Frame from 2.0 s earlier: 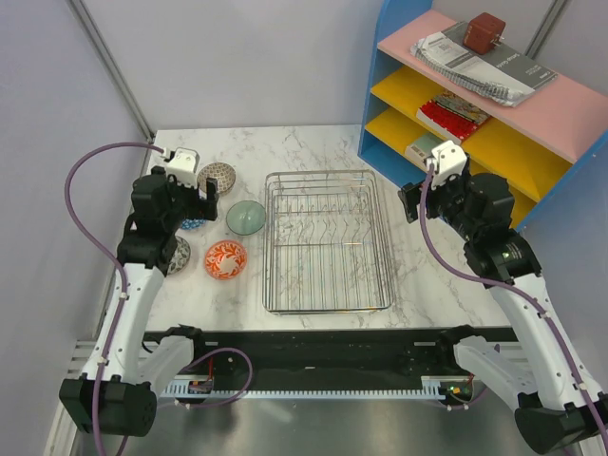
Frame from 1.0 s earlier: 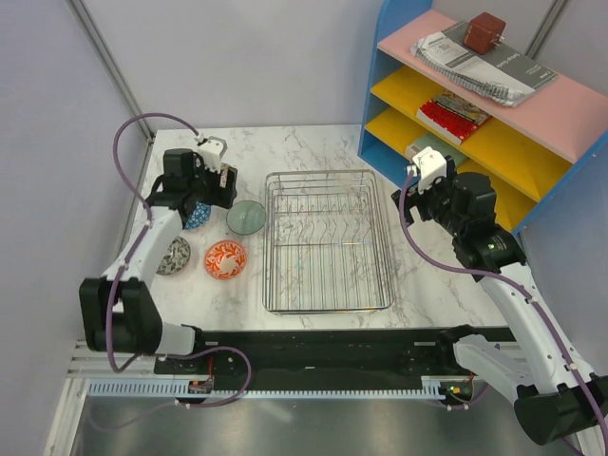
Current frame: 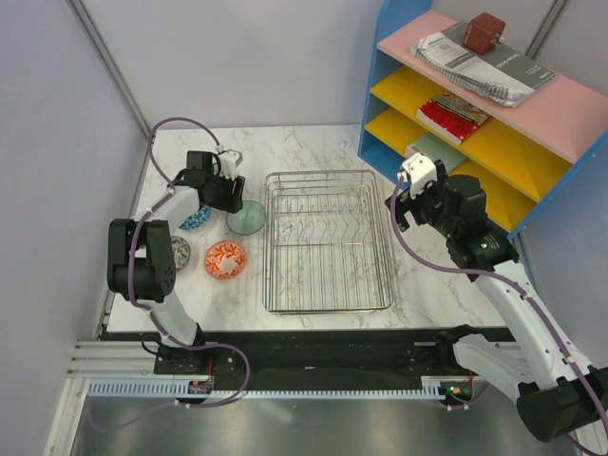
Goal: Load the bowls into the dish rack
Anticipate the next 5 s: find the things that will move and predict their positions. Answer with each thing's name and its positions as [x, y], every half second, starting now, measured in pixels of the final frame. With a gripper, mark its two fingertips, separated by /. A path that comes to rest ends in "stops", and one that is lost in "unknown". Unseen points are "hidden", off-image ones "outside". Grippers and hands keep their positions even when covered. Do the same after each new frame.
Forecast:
pale green bowl: [246, 218] [247, 216] [248, 214] [244, 211] [261, 205] [279, 198] [290, 198] [295, 200] [297, 201] stops
robot's left gripper: [226, 200]/[243, 206] [241, 210]/[241, 210] [240, 209]/[241, 209] [226, 204]/[226, 204] [238, 174]/[239, 174] [274, 180]/[274, 181] [290, 183]/[291, 183] [293, 184]/[294, 184] stops
robot's right gripper: [391, 204]/[421, 181] [391, 205]/[421, 181] [389, 205]/[419, 181] [385, 208]/[413, 184] [353, 201]/[376, 180] [319, 187]/[328, 182] [314, 189]/[317, 189] [303, 206]/[307, 206] stops

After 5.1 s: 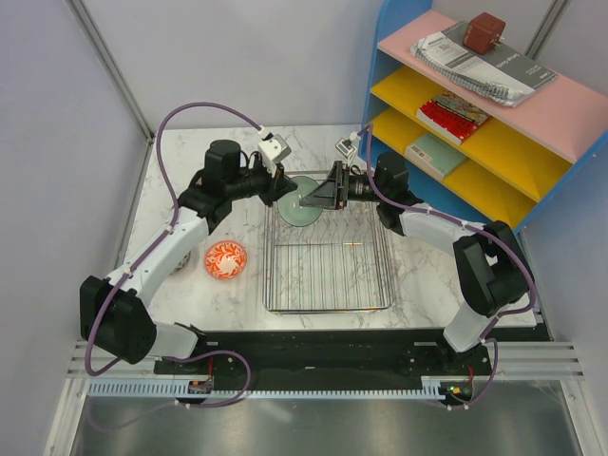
pale green bowl: [300, 201] [300, 206] [311, 205] [342, 179] [354, 185] [358, 198] [356, 204] [355, 210] [354, 214] stops
robot's left gripper: [297, 184]/[297, 185] [292, 176]/[303, 191] [258, 154]/[284, 170] [237, 179]/[261, 195] [233, 195]/[255, 211] stops
robot's right gripper: [300, 203]/[303, 205] [299, 208]/[305, 209] [306, 211]/[319, 210] [341, 181]/[363, 171] [356, 190]/[379, 175] [357, 208]/[380, 195] [351, 212]/[374, 201] [348, 214]/[371, 204] [345, 218]/[367, 207] [340, 223]/[366, 208] [339, 219]/[366, 202]

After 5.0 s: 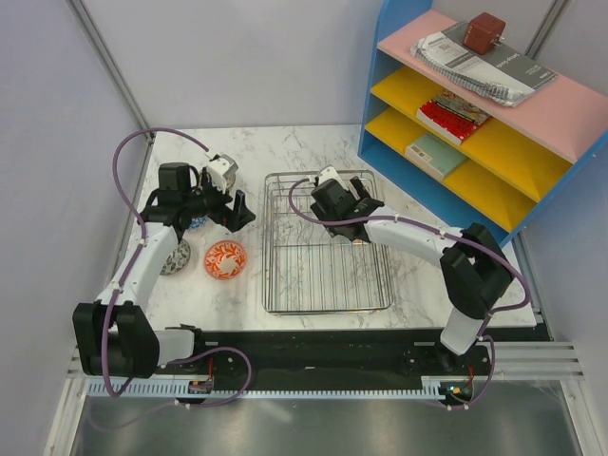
orange floral bowl: [226, 259] [226, 259] [226, 259] [225, 258] [226, 260] [226, 260] [226, 260] [229, 260] [231, 258] [244, 235] [279, 210]
robot's left gripper: [233, 199]/[254, 216] [222, 212]/[245, 229] [219, 235]/[239, 254] [216, 243]/[236, 261] [214, 239]/[234, 258] [212, 240]/[232, 258] [213, 245]/[226, 257] [222, 249]/[224, 251] [223, 248]/[223, 248] [230, 206]/[230, 206] [280, 186]/[280, 186]
robot's right gripper: [340, 221]/[366, 204] [342, 210]/[370, 192] [344, 201]/[374, 183] [344, 201]/[373, 182] [343, 201]/[372, 183] [343, 201]/[372, 183] [343, 201]/[372, 182] [343, 201]/[372, 182] [342, 204]/[370, 185] [326, 210]/[353, 192] [311, 194]/[329, 177]

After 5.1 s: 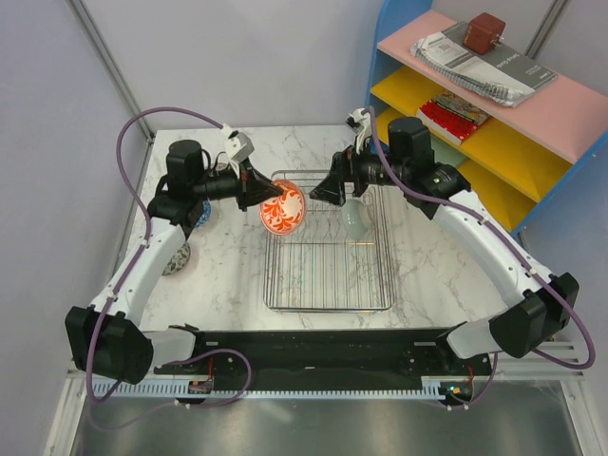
orange floral bowl: [282, 207] [285, 203] [286, 202] [285, 203] [287, 203] [288, 204] [289, 206] [290, 206] [291, 206] [300, 207] [315, 200]
robot's left gripper: [282, 189]/[282, 189] [283, 186]/[283, 186] [284, 186]/[284, 186] [283, 187]/[283, 187] [284, 187]/[284, 187] [286, 189]/[286, 189] [287, 190]/[287, 190] [287, 190]/[287, 190] [285, 186]/[293, 198] [271, 172]/[291, 193] [242, 163]/[268, 183]
robot's right gripper: [311, 193]/[328, 177] [310, 201]/[317, 197] [306, 198]/[309, 199] [300, 201]/[304, 203] [295, 208]/[302, 210] [294, 207]/[300, 208] [294, 208]/[300, 209] [294, 207]/[299, 208] [294, 207]/[301, 207] [300, 210]/[313, 210] [312, 196]/[333, 193]

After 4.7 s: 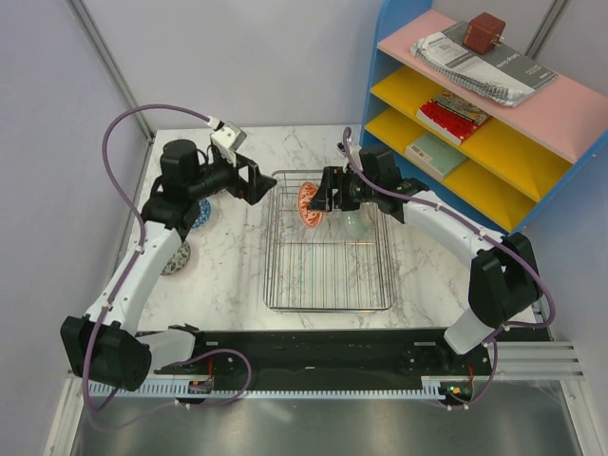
robot's left gripper: [252, 161]/[277, 180] [215, 175]/[245, 192] [171, 201]/[206, 208] stops
robot's right gripper: [309, 206]/[327, 205] [308, 188]/[331, 181] [306, 197]/[331, 186] [298, 204]/[322, 190] [291, 216]/[314, 201] [294, 213]/[317, 199] [295, 214]/[317, 201] [293, 218]/[315, 205] [291, 221]/[313, 207] [285, 222]/[311, 205] [282, 214]/[309, 196]

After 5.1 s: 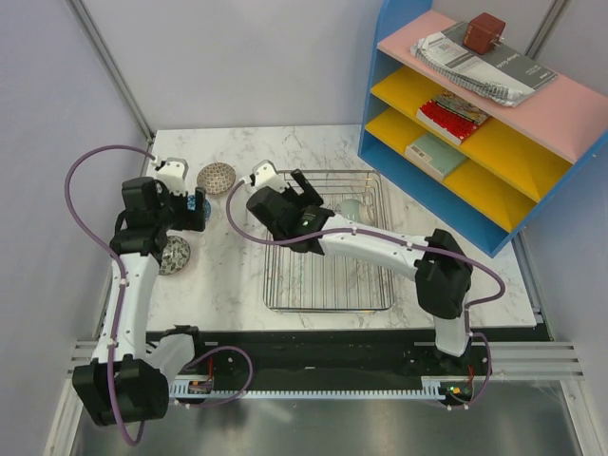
brown lattice-patterned bowl: [217, 179] [217, 179] [217, 179] [217, 178] [222, 175] [232, 180] [259, 193] [274, 199] [279, 204] [282, 208] [286, 210]
robot's left gripper: [172, 206]/[206, 211] [176, 180]/[207, 184] [186, 170]/[214, 175] [196, 173]/[219, 180] [212, 169]/[212, 169] [218, 171]/[218, 171] [260, 170]/[260, 170] [272, 186]/[272, 186] [278, 190]/[278, 190] [282, 194]/[283, 194] [285, 196]/[285, 196]
robot's right gripper: [283, 205]/[311, 187] [315, 163]/[350, 151] [333, 159]/[368, 148] [339, 157]/[375, 147] [339, 158]/[375, 148] [328, 168]/[363, 155] [316, 175]/[342, 167] [307, 196]/[318, 197] [303, 193]/[312, 195] [294, 207]/[303, 208] [291, 209]/[299, 211]

